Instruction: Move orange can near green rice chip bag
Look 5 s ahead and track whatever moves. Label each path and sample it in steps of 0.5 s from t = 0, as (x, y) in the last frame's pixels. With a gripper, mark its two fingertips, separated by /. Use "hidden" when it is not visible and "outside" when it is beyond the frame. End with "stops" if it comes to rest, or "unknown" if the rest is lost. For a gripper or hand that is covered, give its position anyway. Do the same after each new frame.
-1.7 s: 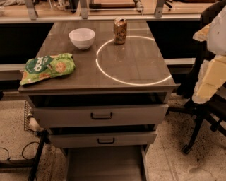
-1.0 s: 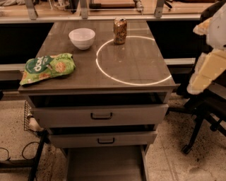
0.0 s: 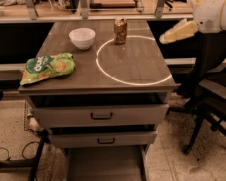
robot gripper: (161, 40)/(189, 1) (156, 30)/(186, 1) (149, 27)/(181, 1) (142, 28)/(173, 2) (133, 29)/(162, 7) (128, 30)/(156, 9) (123, 31)/(150, 12) (118, 32)/(146, 15) (115, 33)/(143, 17) (112, 33)/(139, 19) (110, 33)/(135, 20)

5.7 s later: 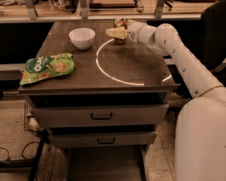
orange can: (120, 31) (118, 31) (117, 31) (118, 27) (119, 24) (120, 21) (119, 27) (116, 36) (106, 47) (95, 56) (87, 62)
robot gripper: (107, 32)/(129, 21) (109, 31)/(122, 22) (110, 30)/(116, 23) (111, 26)/(117, 20) (112, 23)/(118, 16) (113, 21)/(118, 14) (111, 27)/(116, 19) (107, 36)/(113, 27) (97, 48)/(103, 38) (87, 57)/(93, 46) (79, 63)/(84, 52)

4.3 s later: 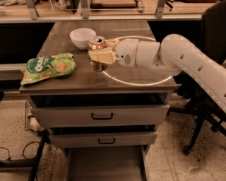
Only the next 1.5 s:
orange can: (98, 54) (90, 60) (87, 61) (85, 62)
robot gripper: (89, 55)/(95, 45) (81, 61)/(87, 50) (79, 62)/(85, 51) (77, 63)/(83, 52)

